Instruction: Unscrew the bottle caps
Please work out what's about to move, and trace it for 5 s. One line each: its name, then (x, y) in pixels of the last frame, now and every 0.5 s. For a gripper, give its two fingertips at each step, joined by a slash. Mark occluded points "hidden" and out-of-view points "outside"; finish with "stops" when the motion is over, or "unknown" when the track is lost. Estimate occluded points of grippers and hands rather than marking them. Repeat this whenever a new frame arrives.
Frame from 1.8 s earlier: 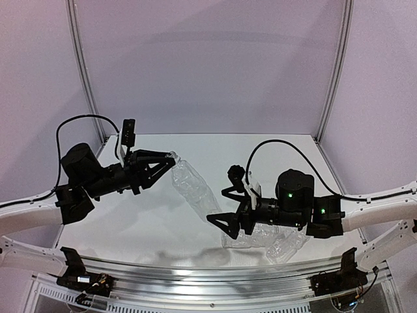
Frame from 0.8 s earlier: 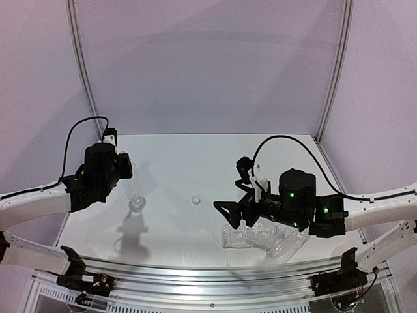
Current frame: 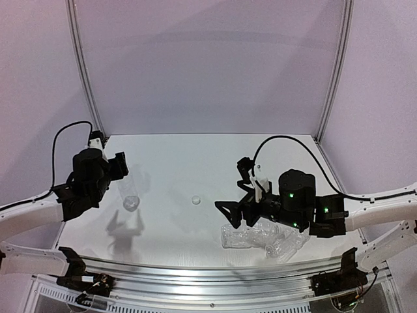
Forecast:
clear contoured plastic bottle: (289, 240) (289, 240) (289, 240) (289, 241) (286, 237) (270, 210) (230, 203) (203, 212) (202, 209) stops
white cap with blue top: hidden (311, 226) hidden hidden hidden (263, 151) (224, 165) (186, 177) (185, 174) (186, 175) (188, 173)
left gripper: (124, 153)/(102, 150) (122, 145)/(98, 147) (127, 146)/(102, 148) (132, 149)/(108, 150) (133, 148)/(109, 149) (134, 146)/(110, 146) (150, 152)/(136, 147) (170, 162)/(167, 153) (179, 168)/(182, 159) (186, 169)/(188, 161) (190, 172)/(192, 164)
right gripper: (215, 203)/(237, 183) (241, 203)/(246, 189) (274, 223)/(265, 210) (295, 247)/(276, 232) (289, 238)/(276, 229) (266, 209)/(270, 203) (225, 214)/(237, 201) (201, 231)/(212, 211) (200, 227)/(211, 209) (201, 226)/(211, 208) (202, 224)/(212, 207)

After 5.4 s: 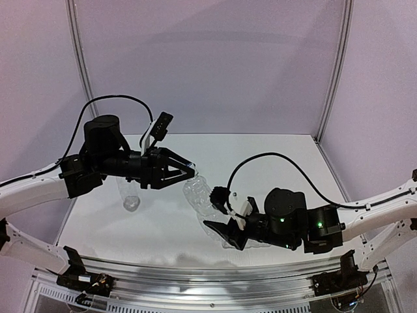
clear contoured plastic bottle: (205, 205) (207, 203) (205, 205) (203, 206) (202, 207) (202, 206) (202, 197) (206, 199) (212, 210) (208, 216) (207, 218)
white cap with blue top: (190, 170) (192, 168) (188, 170) (185, 172) (183, 173) (183, 173) (185, 164) (191, 166) (195, 173) (191, 182) (189, 184)
left gripper: (194, 174)/(194, 165) (195, 172)/(195, 164) (191, 172)/(192, 162) (186, 173)/(189, 160) (185, 173)/(188, 160) (187, 171)/(189, 160) (192, 159)/(190, 153) (182, 160)/(181, 150) (171, 171)/(172, 152) (182, 193)/(189, 170) (189, 185)/(192, 170)
right gripper: (203, 222)/(213, 205) (200, 228)/(218, 196) (200, 226)/(214, 201) (199, 225)/(211, 205) (199, 224)/(209, 208) (199, 223)/(208, 207) (200, 211)/(212, 199) (204, 214)/(215, 201) (209, 225)/(216, 211) (206, 233)/(211, 218) (205, 234)/(210, 219)

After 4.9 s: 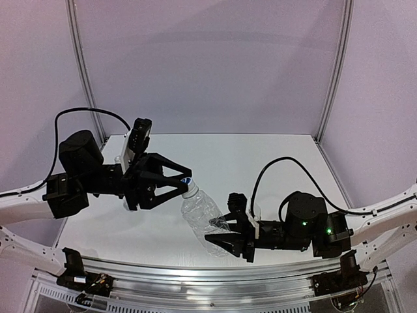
clear contoured plastic bottle: (206, 220) (211, 204) (212, 194) (214, 207) (210, 223) (205, 231) (205, 227) (211, 192) (215, 196) (218, 208) (209, 228)
white cap with blue top: (188, 186) (195, 170) (197, 162) (198, 172) (192, 190) (186, 201) (187, 194) (199, 160) (203, 164) (205, 175) (194, 197)
left gripper: (188, 188)/(192, 172) (198, 167)/(195, 158) (194, 163)/(180, 154) (172, 181)/(168, 154) (176, 202)/(181, 169) (182, 204)/(188, 180) (188, 198)/(192, 184) (206, 157)/(198, 151) (192, 165)/(183, 152) (174, 182)/(171, 155) (184, 202)/(188, 174)
right gripper: (205, 237)/(209, 221) (208, 218)/(216, 205) (209, 209)/(219, 198) (211, 224)/(217, 210) (209, 241)/(212, 225) (206, 249)/(207, 233) (205, 244)/(208, 229) (207, 207)/(218, 196) (211, 212)/(220, 201) (213, 226)/(219, 212) (208, 246)/(210, 231)

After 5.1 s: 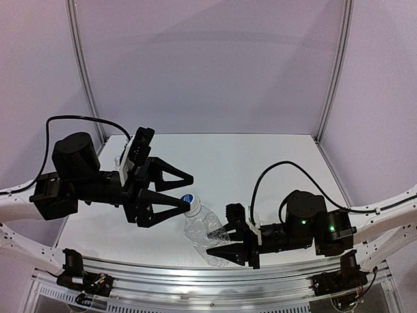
clear contoured plastic bottle: (207, 233) (208, 223) (214, 197) (214, 194) (209, 213) (202, 224) (204, 213) (206, 201) (207, 197) (204, 208) (202, 219)
white cap with blue top: (190, 203) (194, 192) (203, 166) (200, 165) (193, 180) (187, 194) (189, 184) (192, 174) (192, 170) (189, 179) (186, 189)
left gripper: (190, 207)/(194, 179) (203, 194)/(203, 180) (216, 161)/(205, 156) (205, 165)/(187, 156) (172, 180)/(171, 156) (190, 198)/(191, 175) (195, 185)/(192, 169) (200, 171)/(192, 162) (201, 167)/(192, 160) (195, 181)/(192, 167) (190, 195)/(192, 173)
right gripper: (207, 251)/(208, 235) (207, 241)/(210, 226) (210, 212)/(220, 201) (211, 209)/(221, 198) (205, 229)/(211, 215) (201, 241)/(204, 227) (204, 229)/(210, 216) (207, 215)/(216, 204) (208, 210)/(218, 201) (204, 223)/(212, 212) (201, 236)/(206, 222)

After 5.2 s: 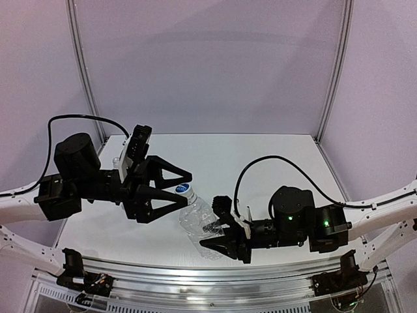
clear contoured plastic bottle: (201, 224) (202, 224) (208, 206) (220, 191) (229, 181) (233, 177) (233, 177) (234, 178) (229, 185) (218, 197) (213, 202)
white cap with blue top: (185, 193) (188, 190) (174, 167) (169, 157) hidden hidden hidden (215, 198) (222, 203) hidden hidden
left gripper: (188, 202)/(192, 176) (197, 192)/(198, 181) (186, 165)/(182, 156) (181, 153)/(172, 149) (193, 161)/(185, 158) (205, 172)/(198, 168) (207, 179)/(201, 174) (205, 178)/(196, 171) (201, 173)/(190, 163) (198, 169)/(190, 157) (206, 171)/(200, 159)
right gripper: (199, 242)/(203, 228) (201, 242)/(204, 228) (205, 223)/(213, 211) (215, 205)/(226, 196) (223, 195)/(236, 187) (226, 192)/(238, 185) (227, 192)/(239, 184) (227, 193)/(239, 185) (223, 200)/(234, 191) (213, 213)/(222, 203) (208, 218)/(216, 207)

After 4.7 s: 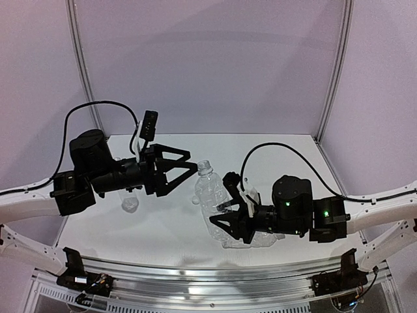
clear contoured plastic bottle: (214, 202) (212, 202) (212, 202) (190, 180) (176, 182) (170, 183) stops
left gripper: (197, 168)/(190, 155) (212, 173)/(206, 162) (212, 170)/(208, 163) (187, 150)/(180, 144) (176, 154)/(168, 151) (171, 157)/(163, 155) (174, 157)/(159, 154) (178, 152)/(153, 148) (168, 146)/(142, 142) stops
right gripper: (209, 218)/(217, 207) (208, 218)/(216, 207) (205, 222)/(222, 198) (209, 212)/(230, 189) (210, 209)/(233, 187) (211, 208)/(234, 186) (211, 208)/(234, 186) (222, 190)/(241, 186) (255, 233)/(249, 219) (252, 238)/(242, 221) (249, 237)/(240, 222)

